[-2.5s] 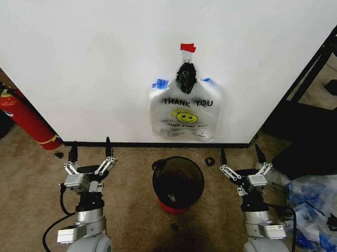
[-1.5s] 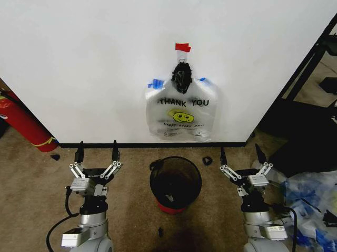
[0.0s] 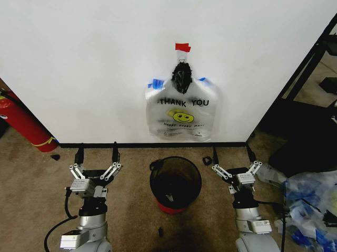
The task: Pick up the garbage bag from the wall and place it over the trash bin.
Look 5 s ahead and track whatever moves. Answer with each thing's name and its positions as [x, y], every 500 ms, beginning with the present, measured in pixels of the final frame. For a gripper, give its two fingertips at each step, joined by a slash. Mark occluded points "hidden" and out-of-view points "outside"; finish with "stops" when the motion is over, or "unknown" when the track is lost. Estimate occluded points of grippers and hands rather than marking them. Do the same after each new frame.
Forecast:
robot's left gripper: [84, 144]/[114, 143] [88, 145]/[118, 144] [101, 145]/[128, 145] [99, 145]/[126, 145] [98, 145]/[125, 145] [98, 147]/[125, 147] [99, 147]/[125, 147] [99, 147]/[126, 147] [101, 148]/[127, 148] stops
robot's right gripper: [244, 146]/[216, 149] [239, 143]/[213, 146] [217, 114]/[196, 114] [189, 92]/[168, 94] [189, 86]/[171, 88] [186, 85]/[175, 86] [186, 83]/[181, 84] [184, 86]/[181, 86] [187, 87]/[182, 87] [189, 86]/[176, 87] [185, 85]/[183, 86]

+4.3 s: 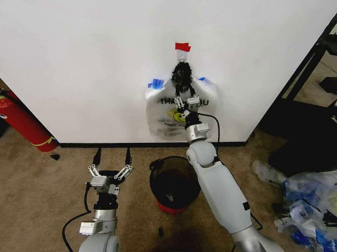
translucent plastic bag with blue handles: [181, 109] [181, 109] [181, 109] [182, 110] [193, 115] [199, 122] [196, 130] [195, 129] [194, 127] [191, 125] [188, 122]
robot's left gripper: [101, 148]/[127, 148] [101, 148]/[128, 149] [102, 149]/[128, 149] [101, 148]/[128, 149] [101, 148]/[128, 149] [99, 149]/[127, 149] [96, 149]/[124, 149] [95, 148]/[123, 148] [100, 145]/[128, 147] [130, 132]/[153, 139] [157, 135]/[176, 142]
robot's right gripper: [188, 86]/[177, 87] [186, 85]/[180, 86] [185, 85]/[185, 85] [187, 106]/[187, 106] [191, 121]/[191, 121] [196, 145]/[196, 145] [195, 165]/[195, 165] [199, 180]/[198, 180] [202, 157]/[202, 157] [195, 155]/[194, 155] [192, 156]/[192, 156]

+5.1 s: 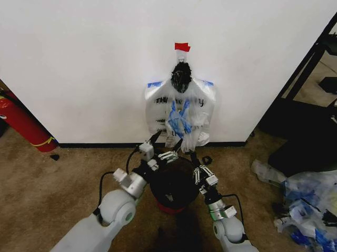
robot's left gripper: [162, 132]/[181, 139] [162, 124]/[181, 126] [165, 125]/[182, 126] [169, 126]/[176, 126] [170, 125]/[171, 125] [172, 125]/[172, 125] [171, 125]/[171, 125] [172, 126]/[172, 126] [177, 125]/[177, 125] stops
robot's right gripper: [191, 156]/[191, 156] [190, 156]/[189, 156] [187, 157]/[187, 157] [188, 157]/[188, 157] [189, 158]/[189, 158] [196, 164]/[189, 168] [213, 159]/[195, 171] [225, 140]/[202, 148] [209, 122]/[191, 134] [194, 119]/[181, 134] [190, 119]/[183, 128]

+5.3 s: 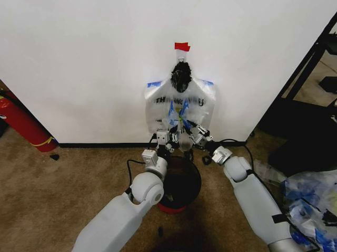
translucent plastic bag with blue handles: [184, 122] [183, 122] [182, 122] [183, 123] [183, 124] [184, 125] [183, 128] [182, 132] [179, 135] [175, 137] [172, 141]
robot's left gripper: [177, 126]/[177, 126] [176, 127]/[176, 127] [174, 128]/[174, 128] [174, 127]/[174, 127] [163, 125]/[163, 125] [152, 120]/[152, 120] [146, 131]/[146, 130] [140, 136]/[140, 136] [134, 137]/[134, 137] [126, 139]/[126, 139] [120, 129]/[120, 129]
robot's right gripper: [189, 123]/[185, 127] [190, 121]/[186, 125] [189, 118]/[184, 124] [191, 122]/[191, 122] [207, 120]/[207, 120] [217, 125]/[217, 125] [218, 143]/[218, 143] [215, 152]/[215, 152] [210, 158]/[210, 158] [212, 162]/[212, 162] [217, 149]/[217, 149]

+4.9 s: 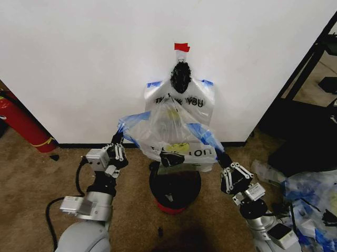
translucent plastic bag with blue handles: [173, 138] [170, 151] [175, 154] [168, 154] [170, 159] [172, 164] [173, 169] [172, 175] [172, 181] [172, 187] [171, 189]
robot's left gripper: [122, 130]/[122, 130] [117, 132]/[117, 131] [128, 141]/[128, 141] [125, 141]/[125, 141] [129, 153]/[129, 153] [133, 168]/[133, 168] [139, 168]/[139, 168] [135, 181]/[135, 181] [134, 188]/[134, 188] [133, 190]/[133, 190] [132, 194]/[133, 194]
robot's right gripper: [217, 152]/[217, 152] [211, 152]/[210, 152] [213, 153]/[213, 153] [202, 159]/[202, 160] [196, 171]/[196, 171] [204, 183]/[204, 183] [207, 178]/[207, 178] [205, 199]/[205, 199] [210, 206]/[209, 206] [208, 205]/[208, 205] [206, 204]/[206, 204]

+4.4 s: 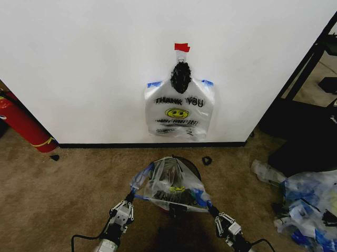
robot's left gripper: [133, 189]/[133, 189] [133, 195]/[133, 195] [132, 194]/[132, 194] [134, 195]/[134, 195] [133, 196]/[133, 197] [131, 197]/[139, 203] [136, 188]/[155, 205] [133, 167]/[154, 184] [140, 133]/[156, 143] [159, 146]/[171, 159] [167, 155]/[176, 165]
robot's right gripper: [210, 203]/[210, 203] [206, 204]/[206, 204] [208, 199]/[208, 199] [213, 192]/[213, 192] [213, 191]/[211, 191] [219, 192]/[208, 202] [235, 173]/[217, 192] [255, 142]/[231, 152] [253, 130]/[228, 139] [270, 132]/[242, 140] [269, 135]/[241, 142]

